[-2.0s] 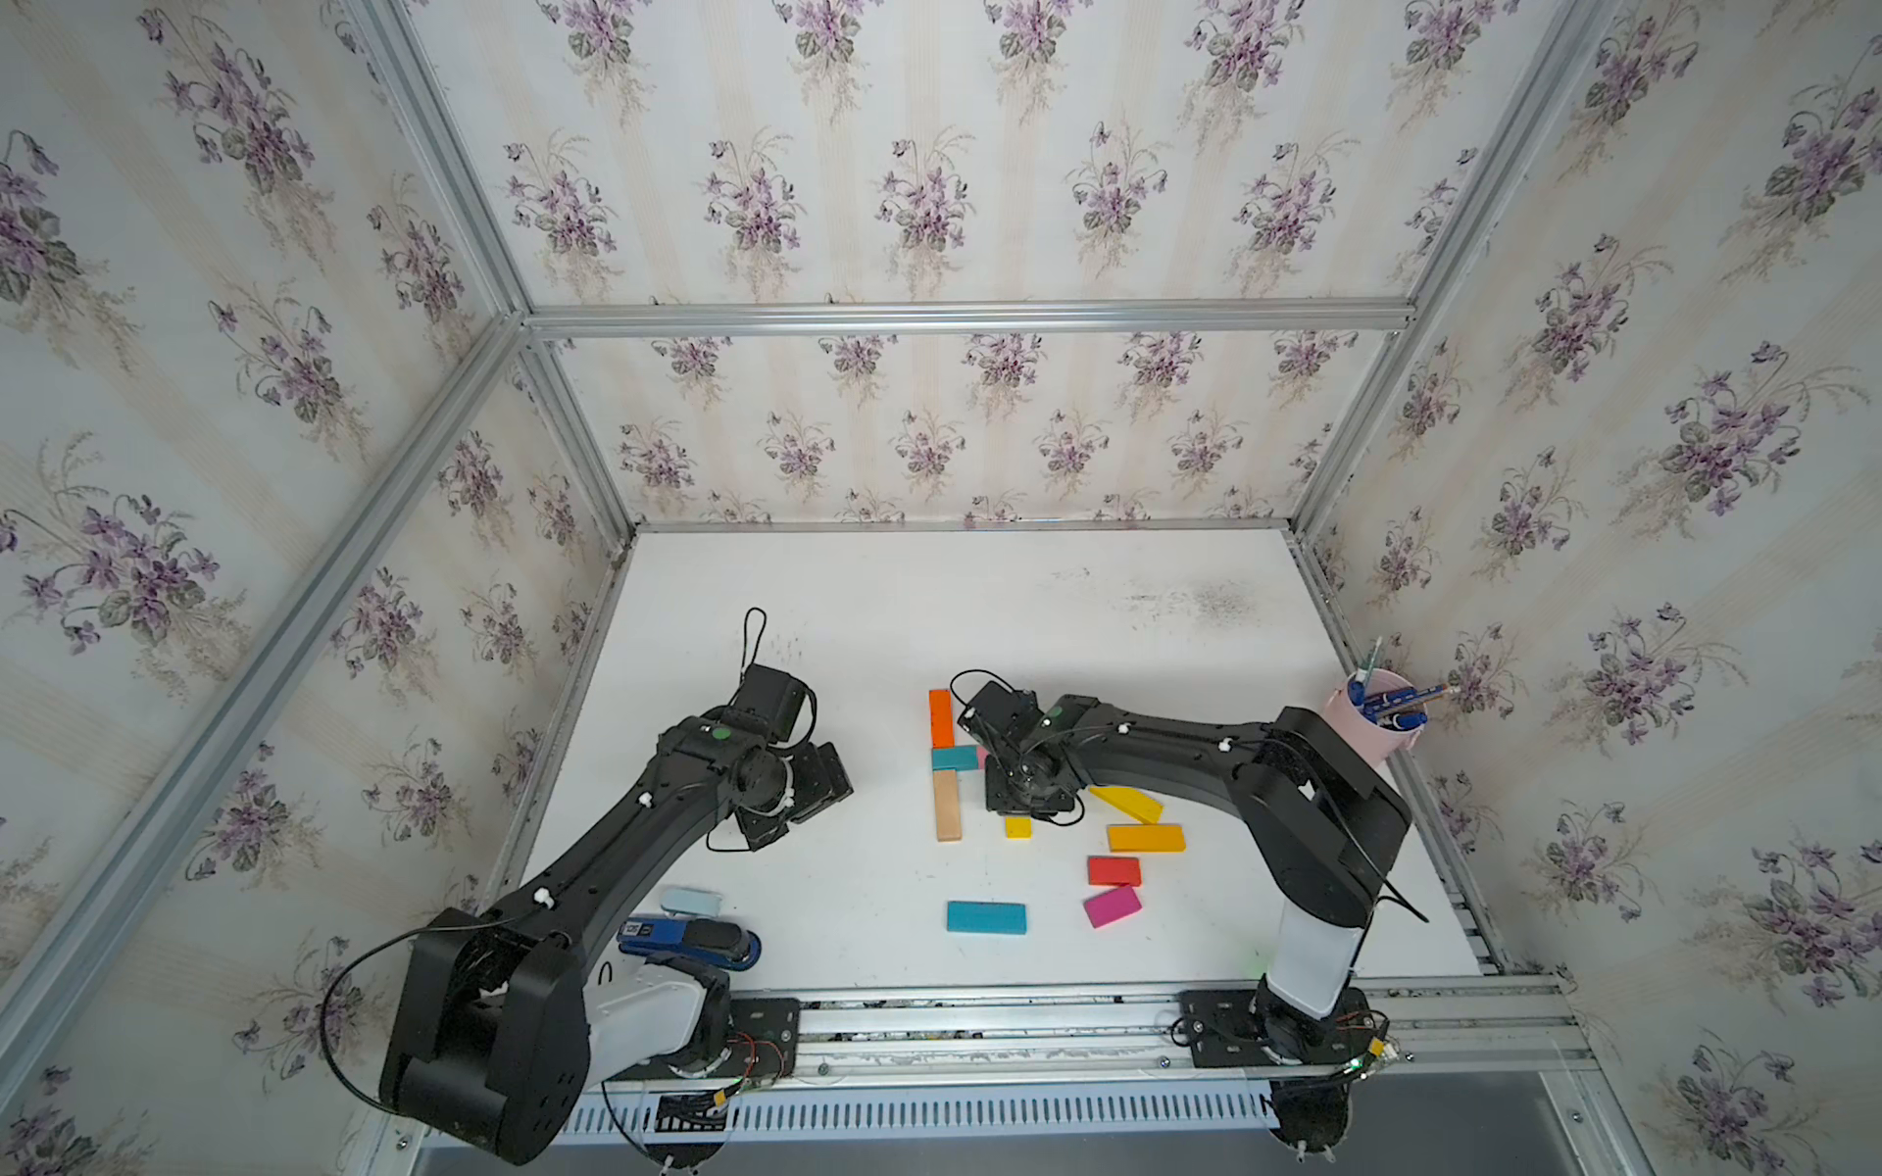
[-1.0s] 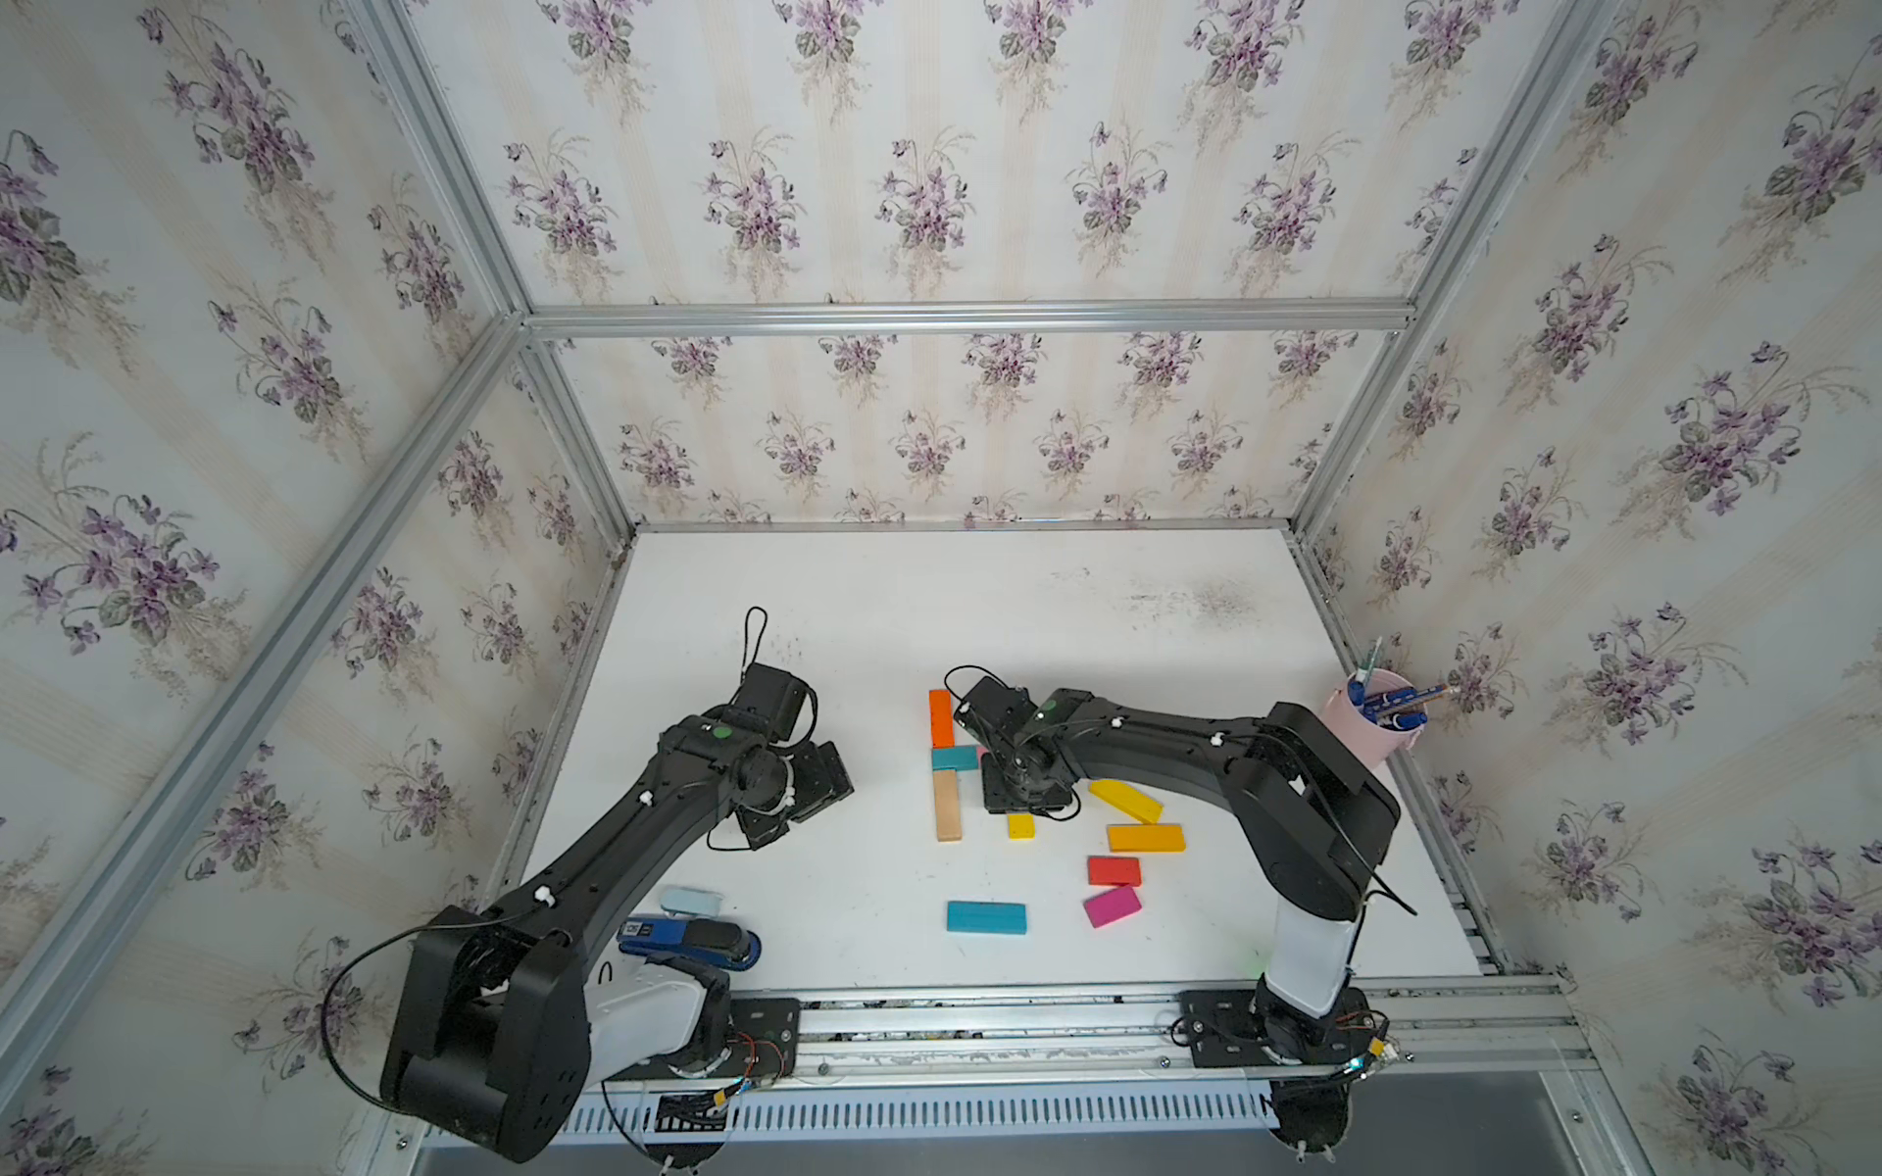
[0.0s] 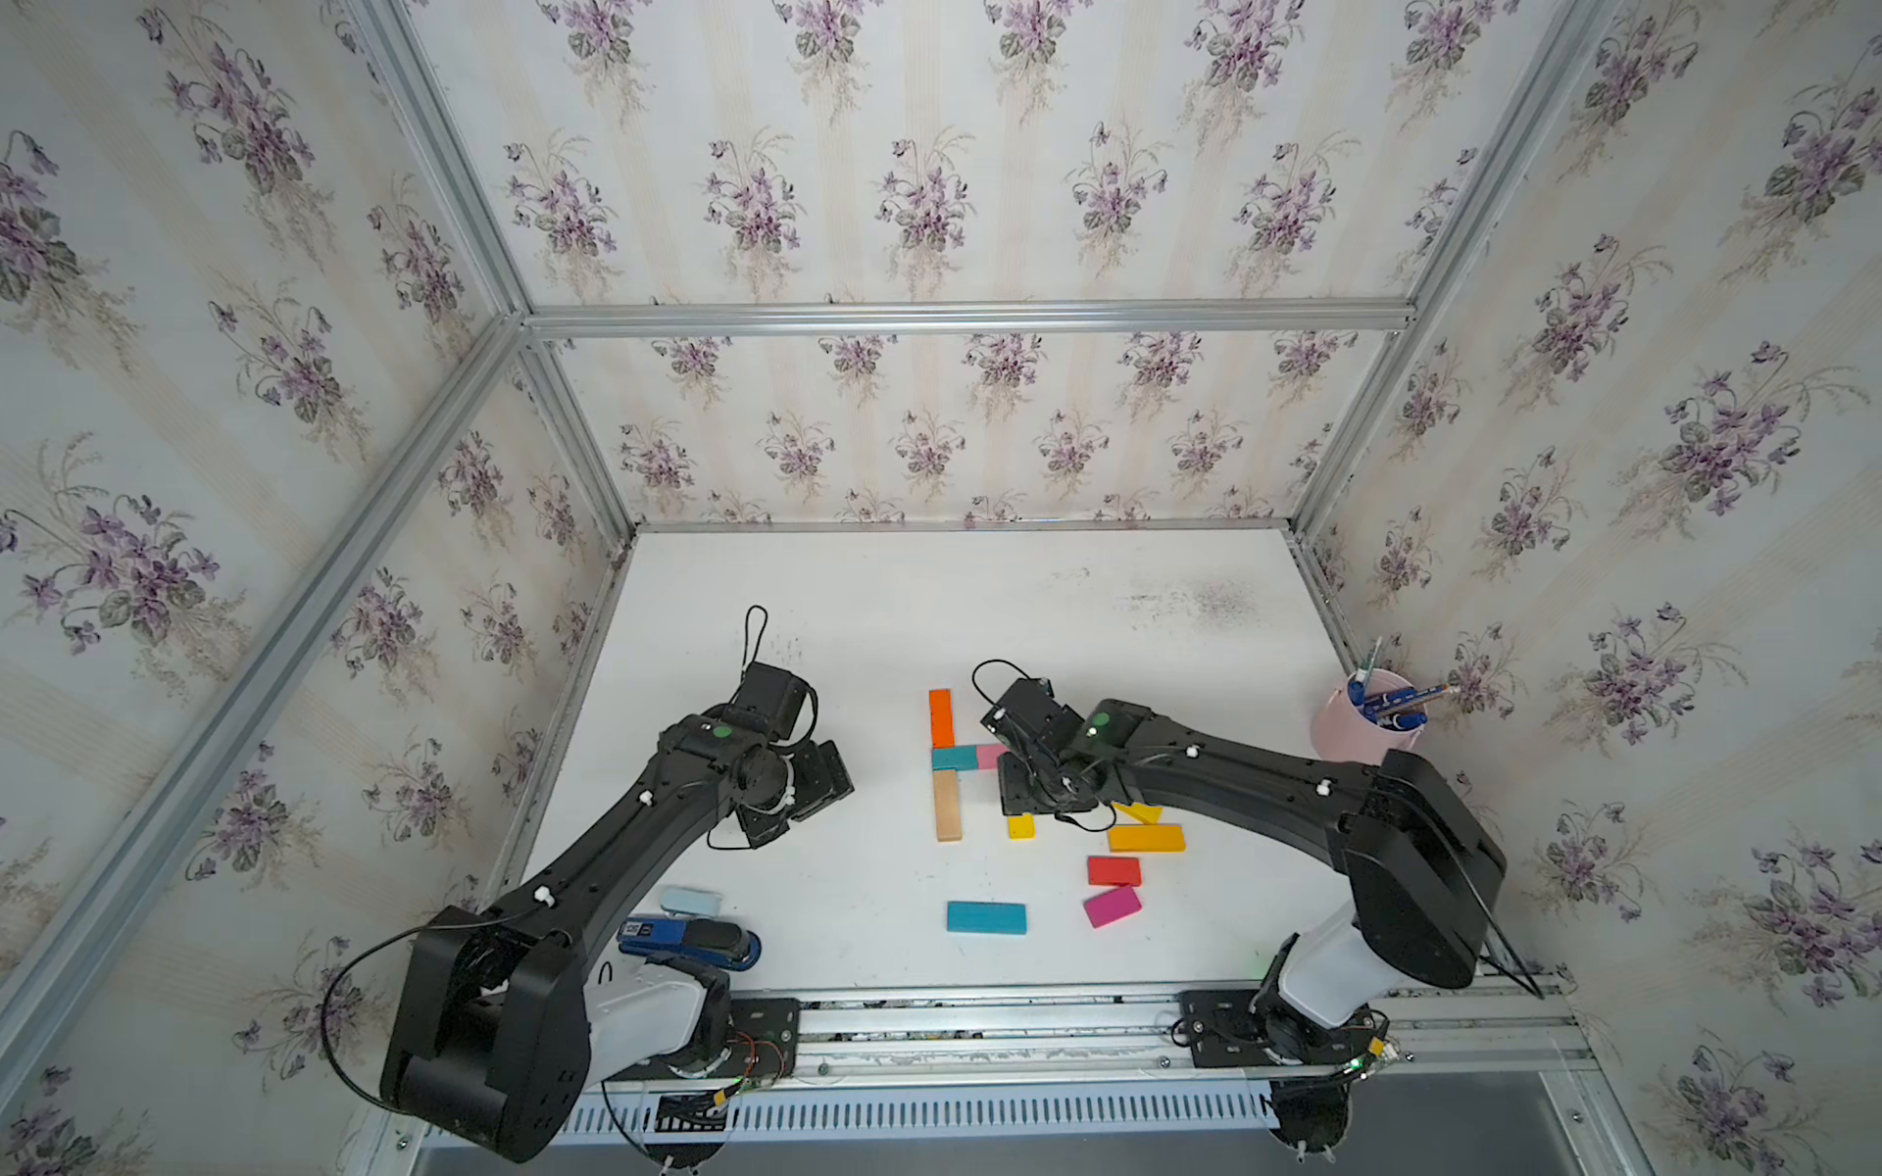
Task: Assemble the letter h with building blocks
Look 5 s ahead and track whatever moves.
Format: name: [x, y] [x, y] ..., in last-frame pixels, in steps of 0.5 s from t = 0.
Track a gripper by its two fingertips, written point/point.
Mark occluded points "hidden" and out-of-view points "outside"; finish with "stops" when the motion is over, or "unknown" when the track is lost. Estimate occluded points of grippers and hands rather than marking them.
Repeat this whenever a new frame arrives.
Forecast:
robot's right gripper: [1007, 793]/[1049, 791] [1028, 848]/[1071, 841] [1022, 841]/[1063, 835] [1010, 774]/[1055, 770] [1013, 709]/[1052, 711] [1010, 730]/[1047, 730] [1009, 736]/[1045, 735] [1005, 727]/[1042, 726] [1038, 738]/[1077, 738] [1038, 770]/[1076, 769] [1029, 774]/[1066, 773]

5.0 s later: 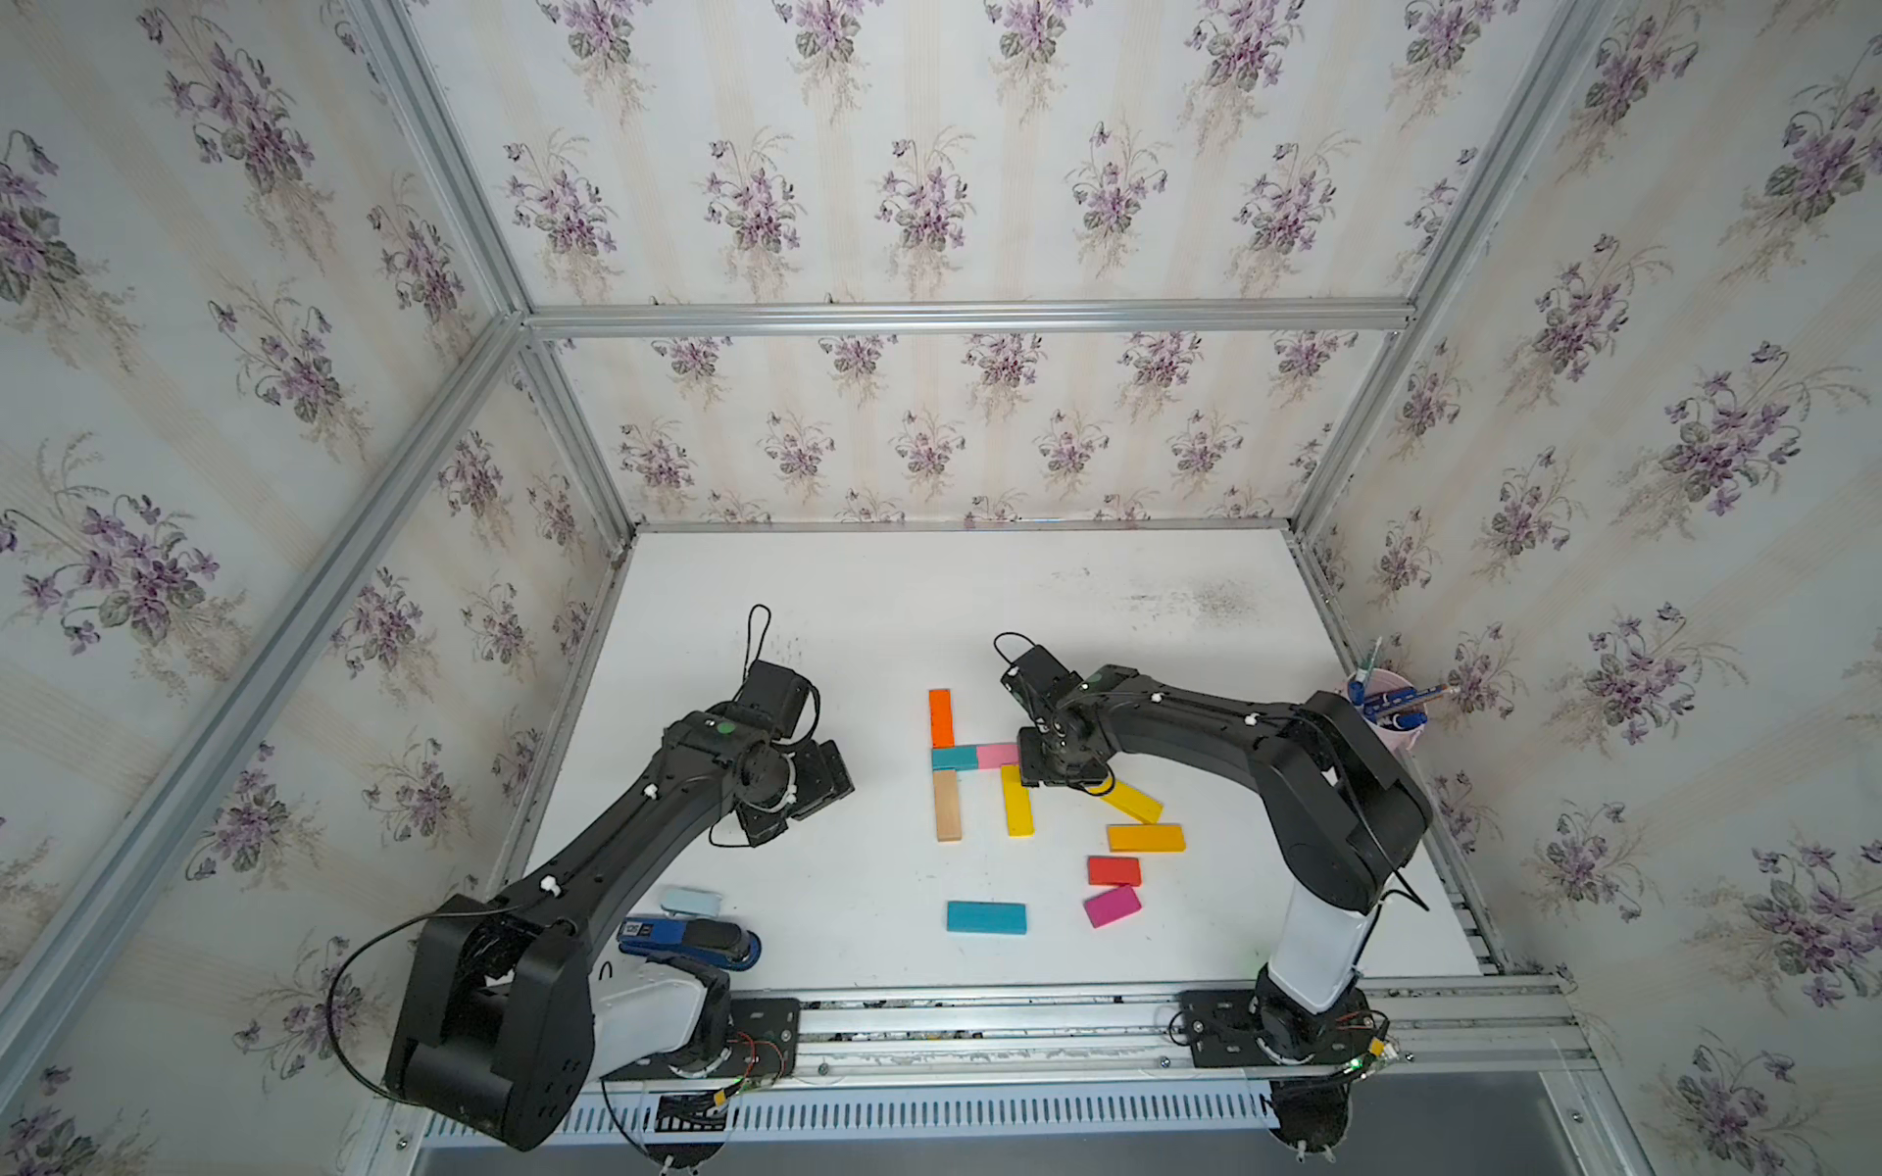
long teal block: [985, 917] [985, 917] [985, 917] [985, 917] [985, 917] [983, 920] [999, 832] [1050, 736] [1062, 717] stops
robot's right gripper: [1029, 774]/[1066, 773] [1035, 769]/[1073, 768] [980, 863]/[1020, 840] [972, 931]/[1008, 891] [975, 934]/[1005, 897] [981, 929]/[993, 914] [986, 866]/[999, 855] [1057, 713]/[1073, 715] [1054, 720]/[1070, 721] [1048, 717]/[1073, 717] [1030, 685]/[1080, 686]

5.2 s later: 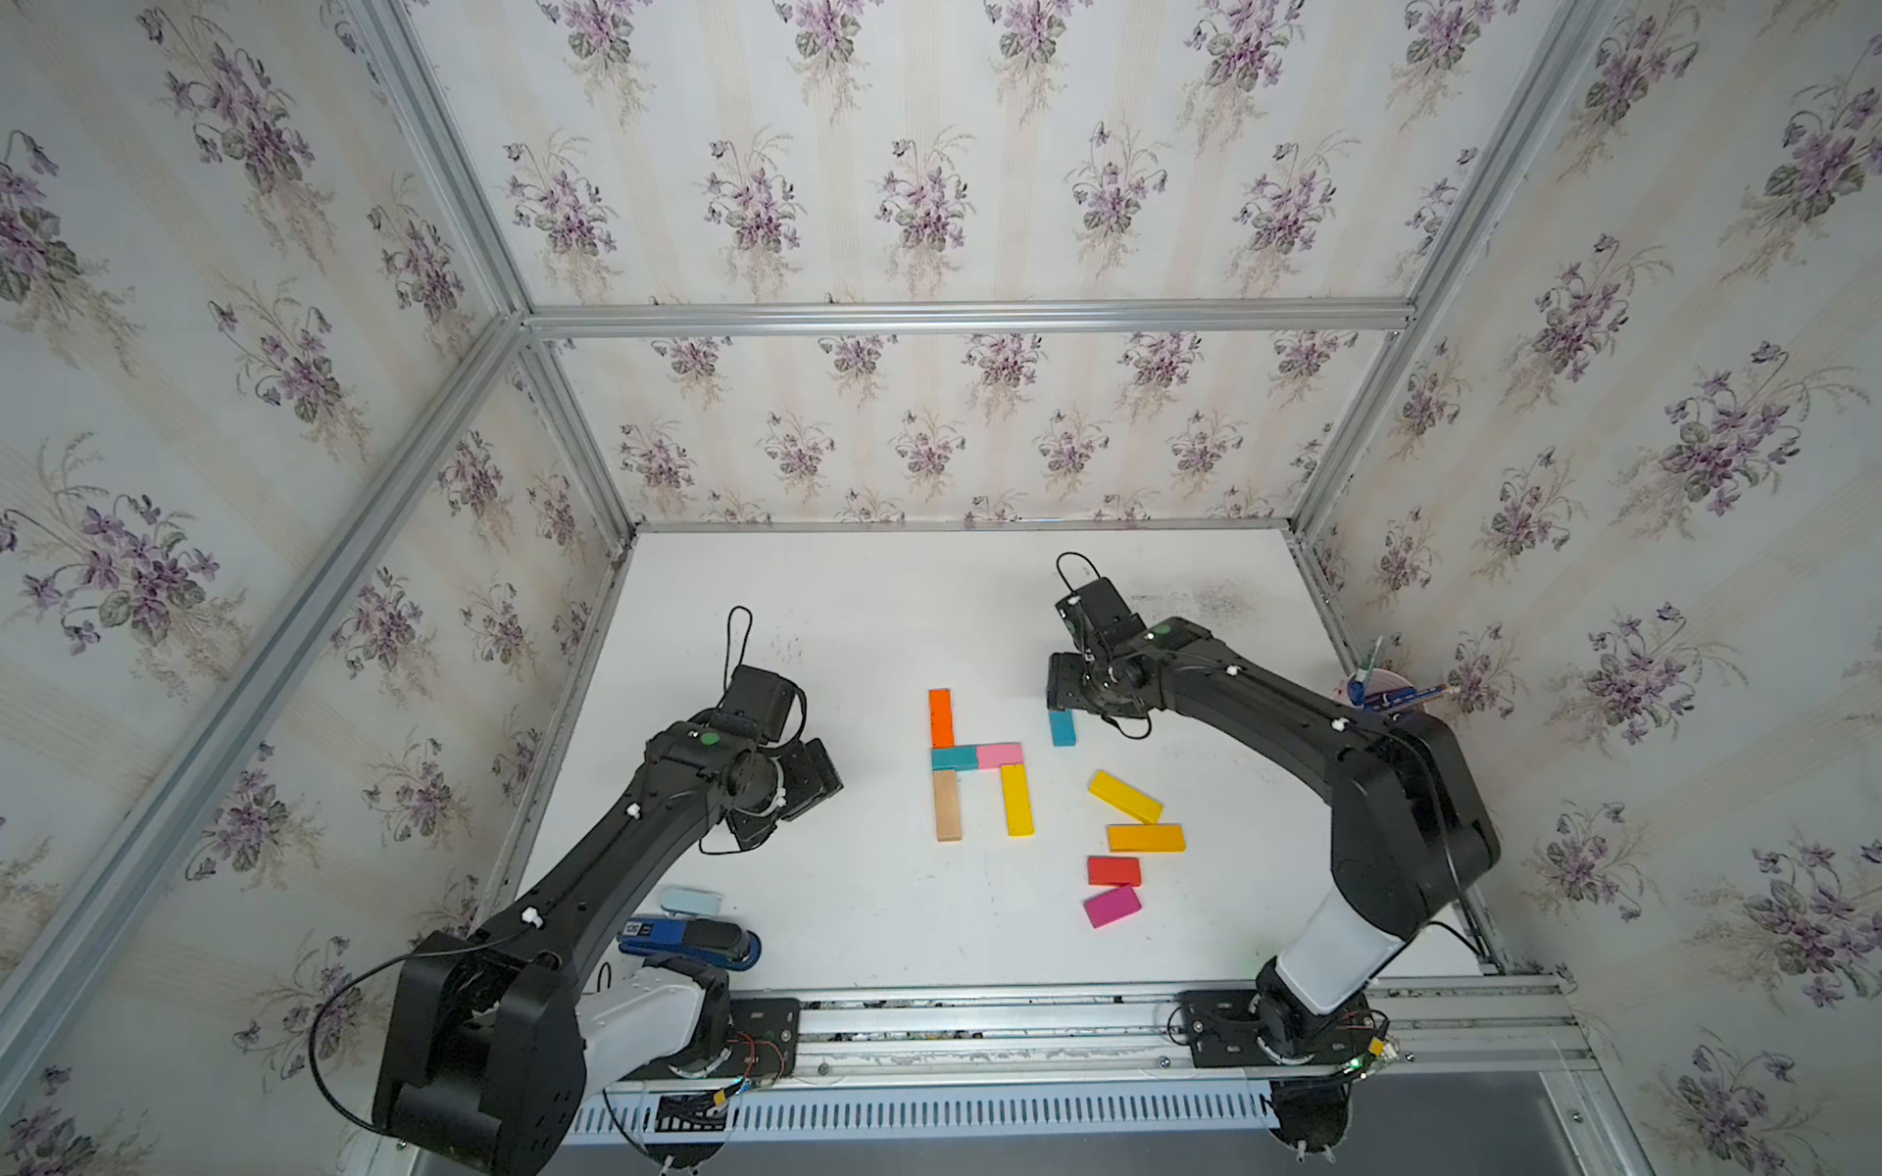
yellow block: [1126, 797] [1126, 797] hidden [1132, 798] [1150, 800] hidden [1179, 794] stops
robot's right gripper: [1055, 691]/[1108, 696] [1095, 788]/[1153, 788] [1081, 835]/[1140, 840] [1064, 790]/[1092, 794] [1127, 787]/[1152, 794] [1083, 798]/[1141, 807] [1085, 870]/[1153, 886] [1094, 870]/[1139, 878] [1067, 778]/[1110, 781] [1065, 778]/[1105, 778] [1055, 765]/[1100, 765]

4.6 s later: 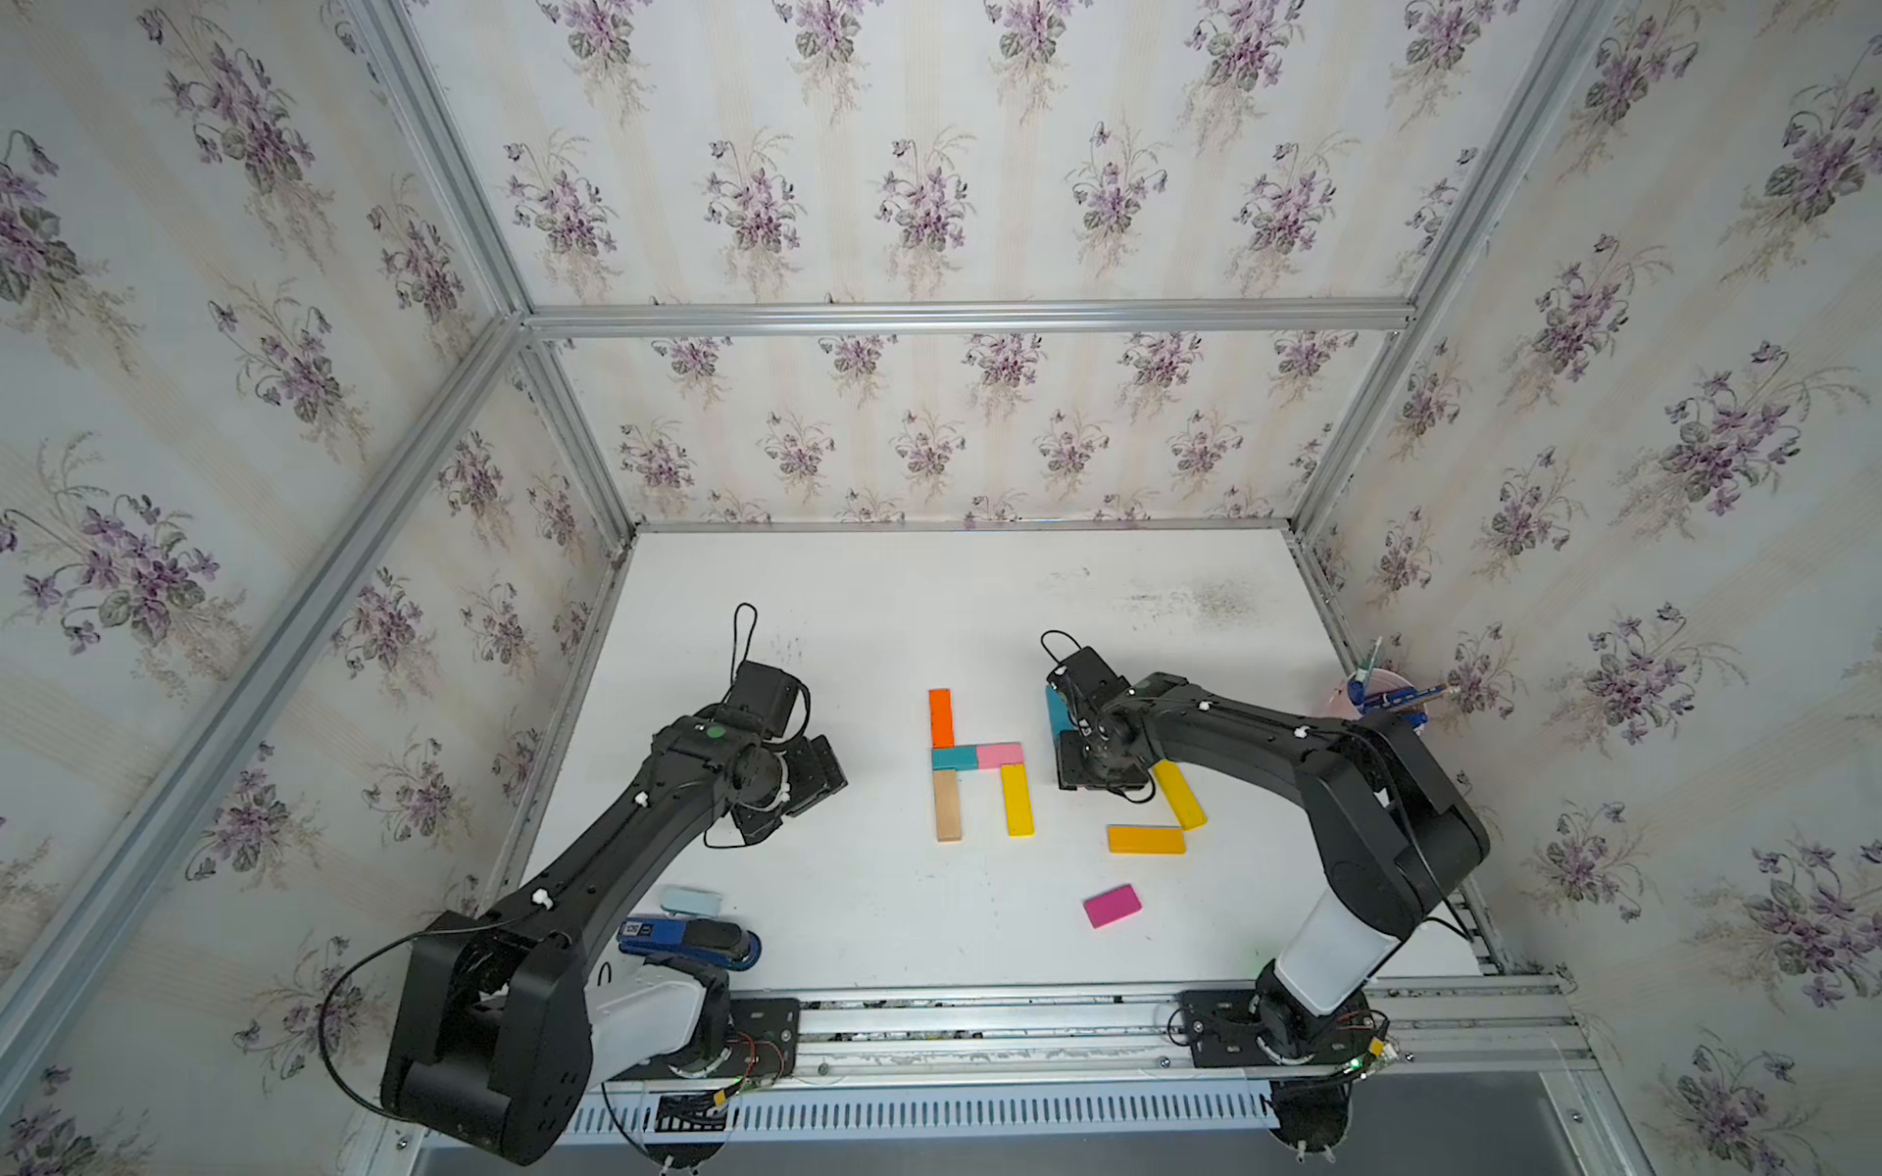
robot's right gripper: [1064, 777]/[1105, 777] [1056, 766]/[1102, 764] [1058, 765]/[1099, 764] [1057, 764]/[1097, 763] [1054, 758]/[1094, 757] [1048, 762]/[1102, 759] [1056, 761]/[1108, 759] [1053, 754]/[1110, 751] [1061, 813]/[1127, 804] [1080, 909]/[1149, 902] [1072, 916]/[1136, 903]

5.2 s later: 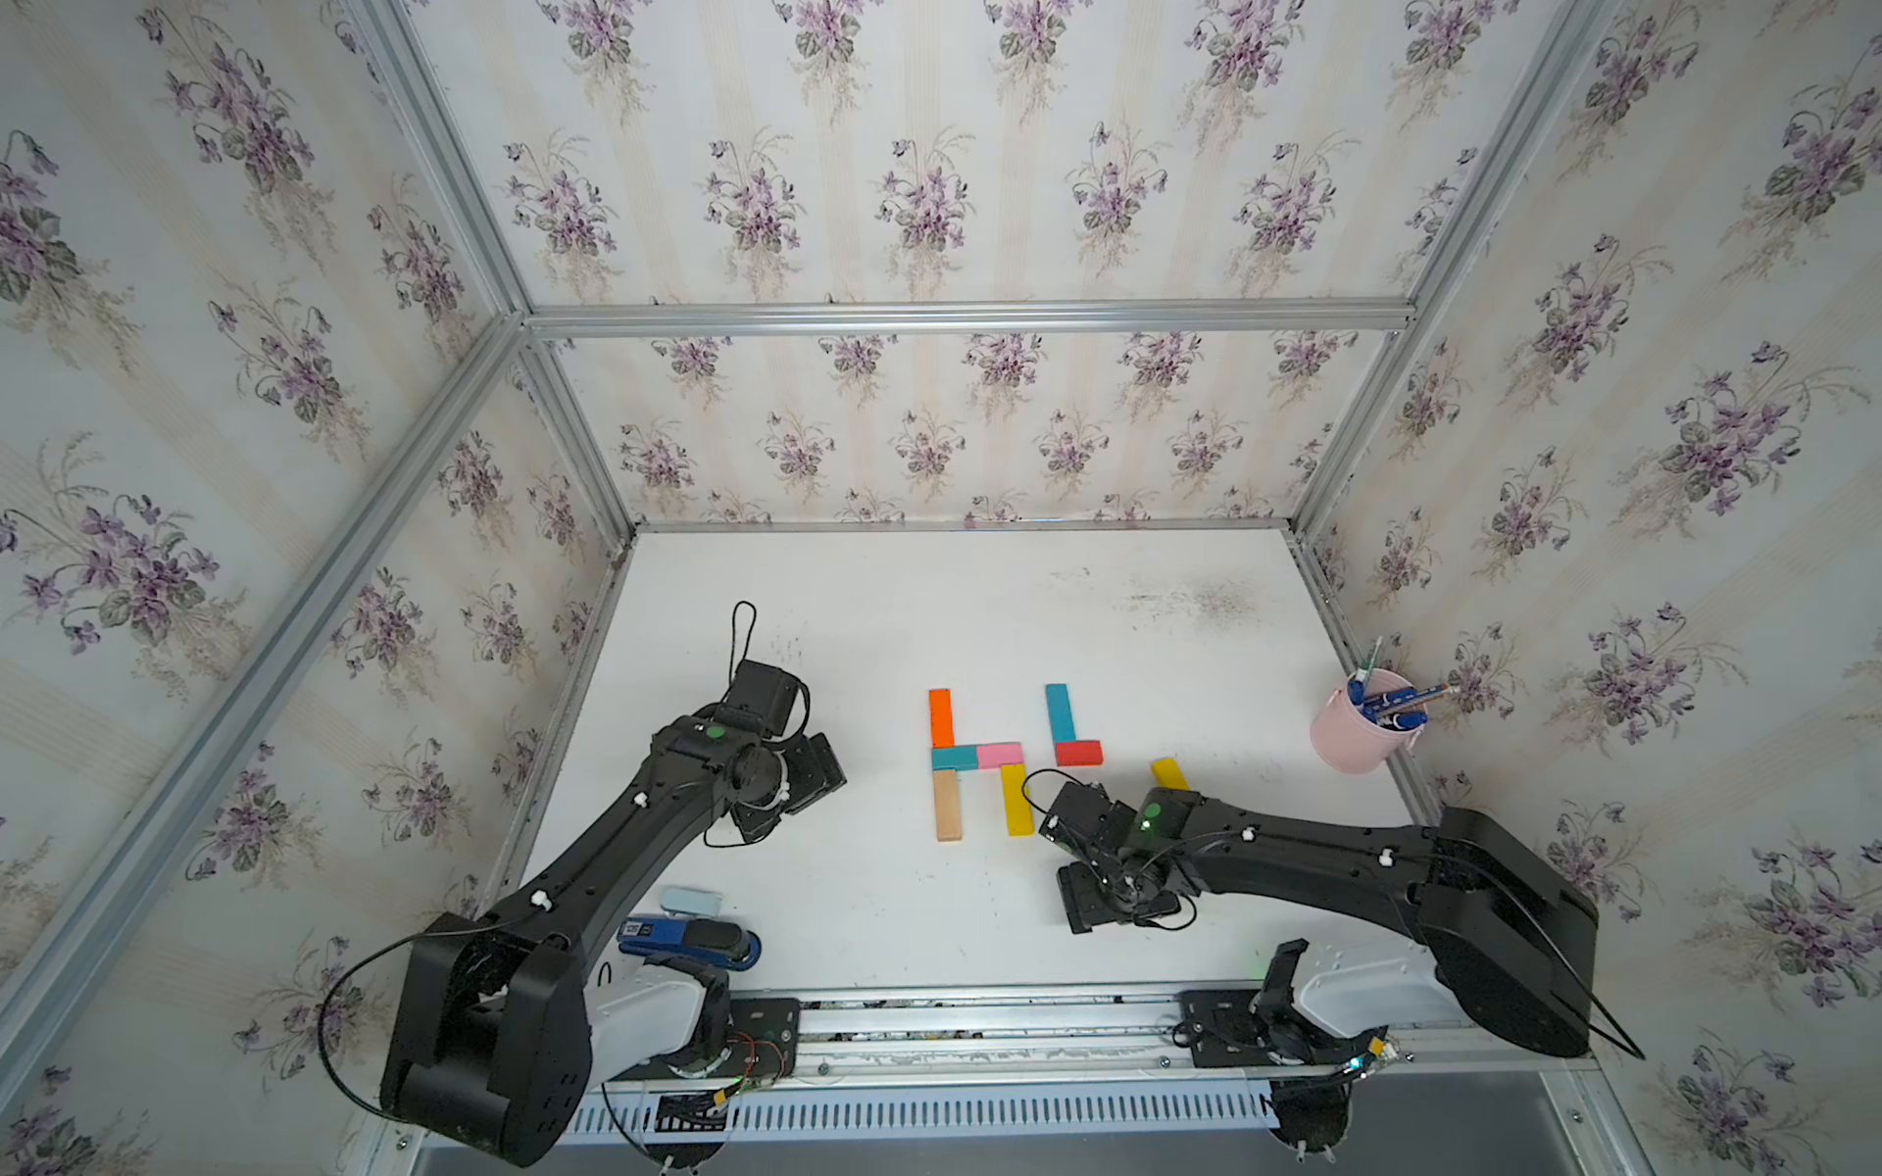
magenta block: hidden hidden hidden [1143, 787] [1141, 770] [1138, 753] stops
robot's right gripper: [1075, 913]/[1132, 901] [1072, 863]/[1115, 860] [1119, 784]/[1160, 793] [1133, 771]/[1173, 782] [1120, 743]/[1159, 751] [1115, 721]/[1170, 735] [1127, 715]/[1168, 735] [1111, 728]/[1154, 749] stops

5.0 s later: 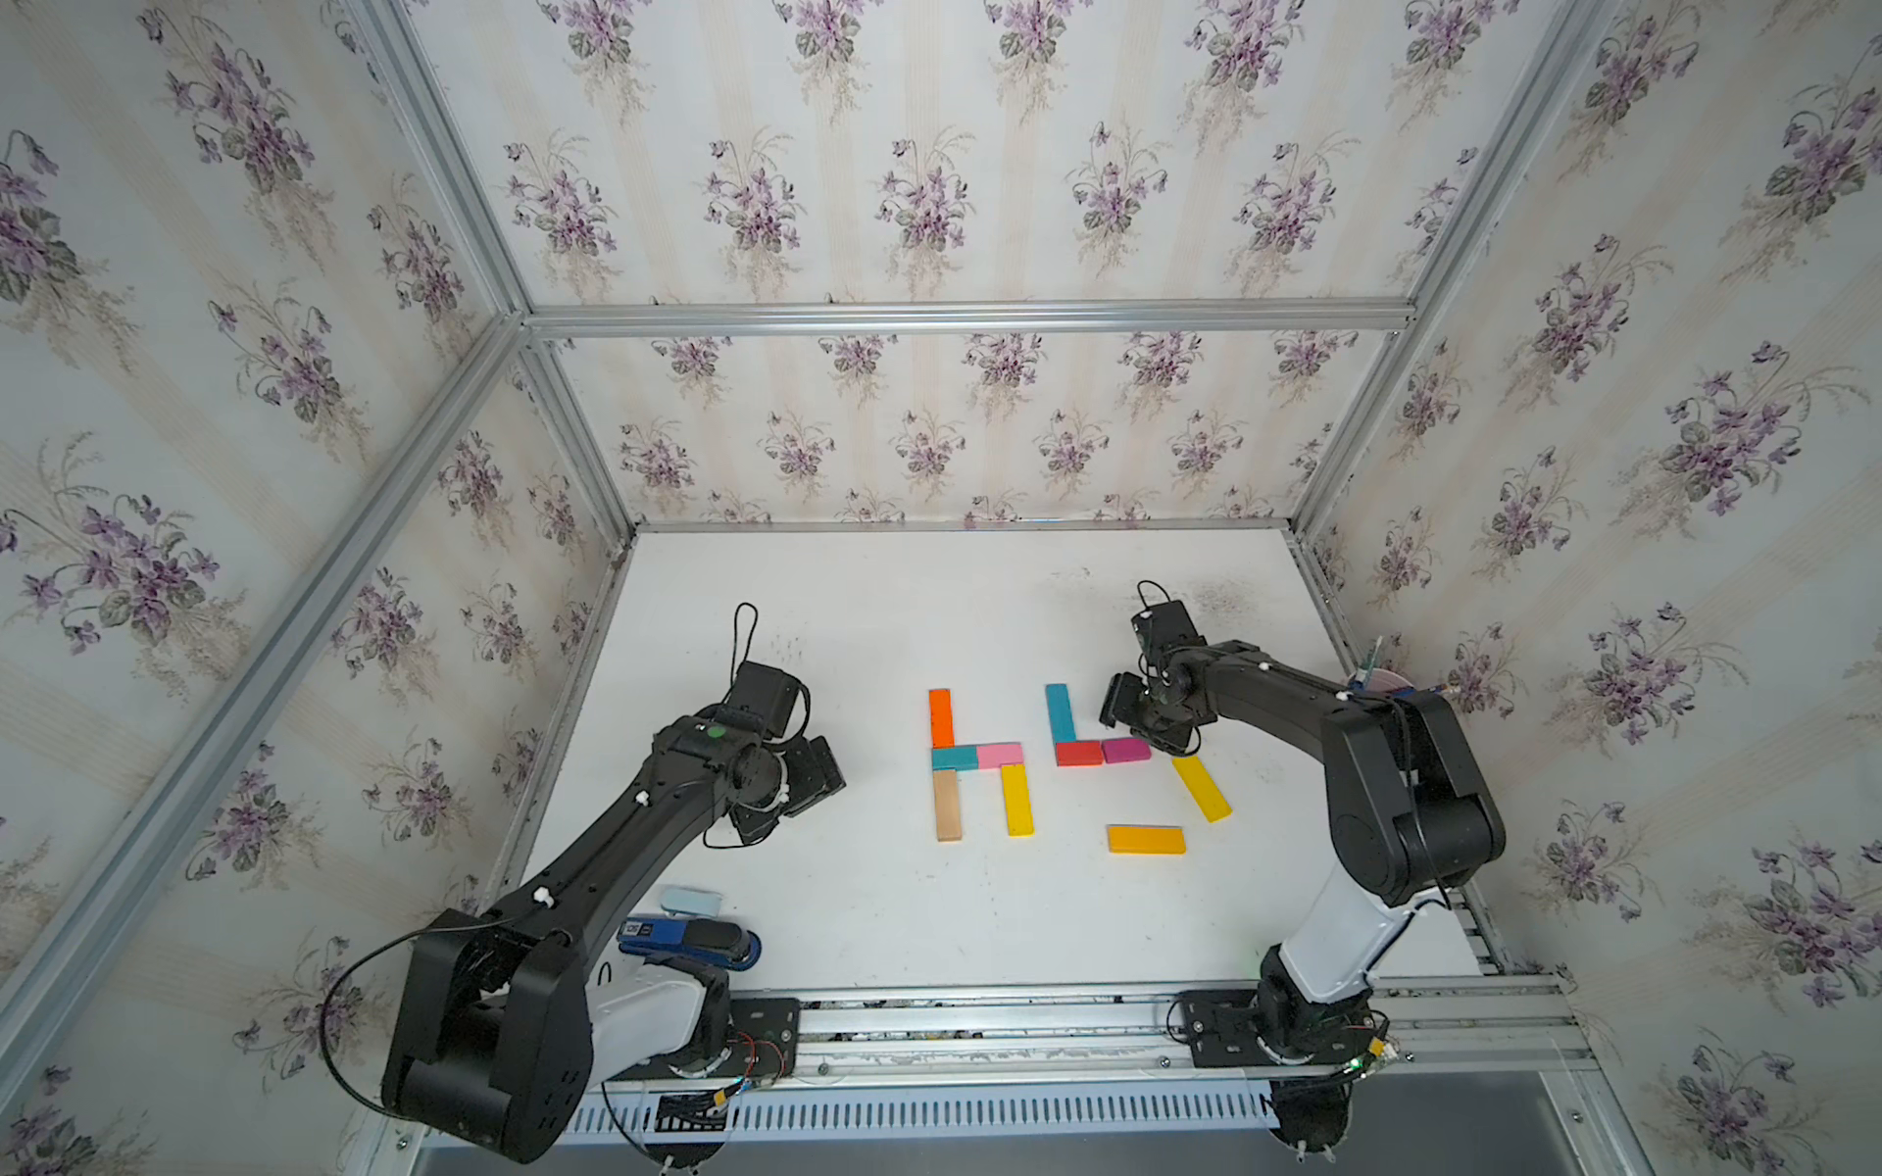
orange-yellow block: [1147, 838] [1147, 838] [1147, 838] [1147, 838] [1147, 838] [1147, 838] [1144, 840] [1128, 850] [1112, 859] stops
robot's right gripper: [1103, 718]/[1146, 737] [1105, 724]/[1148, 743] [1107, 725]/[1150, 745] [1105, 729]/[1148, 749] [1104, 731]/[1147, 750] [1103, 731]/[1146, 750] [1110, 718]/[1155, 738] [1134, 808]/[1186, 827] [1095, 841]/[1149, 856] [1082, 863]/[1142, 858] [1083, 875]/[1151, 861]

